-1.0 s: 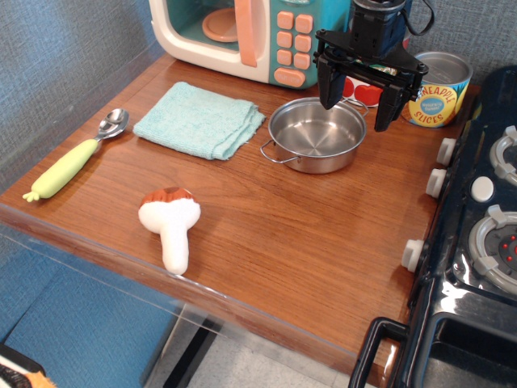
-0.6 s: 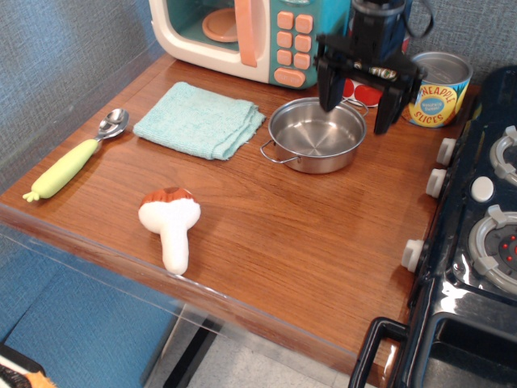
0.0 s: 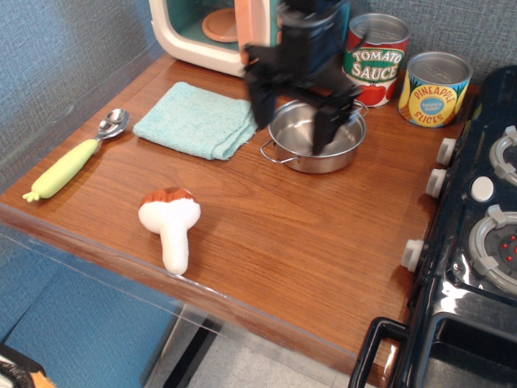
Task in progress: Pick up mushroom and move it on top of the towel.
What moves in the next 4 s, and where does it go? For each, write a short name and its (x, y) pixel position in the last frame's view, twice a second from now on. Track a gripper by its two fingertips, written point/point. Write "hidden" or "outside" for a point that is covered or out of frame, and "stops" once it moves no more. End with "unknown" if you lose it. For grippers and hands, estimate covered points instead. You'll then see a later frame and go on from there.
white and brown toy mushroom: (170, 223) (169, 224) (164, 227) (158, 230) (156, 230) (155, 229) (169, 196) (206, 118) (206, 86)
black robot gripper: (263, 129)/(317, 154) (195, 176)/(252, 197) (169, 174)/(229, 193) (143, 172)/(205, 188) (135, 190)/(191, 203) (132, 212)/(180, 222) (145, 194)/(188, 201) (183, 117)/(224, 120) (182, 86)/(221, 87)

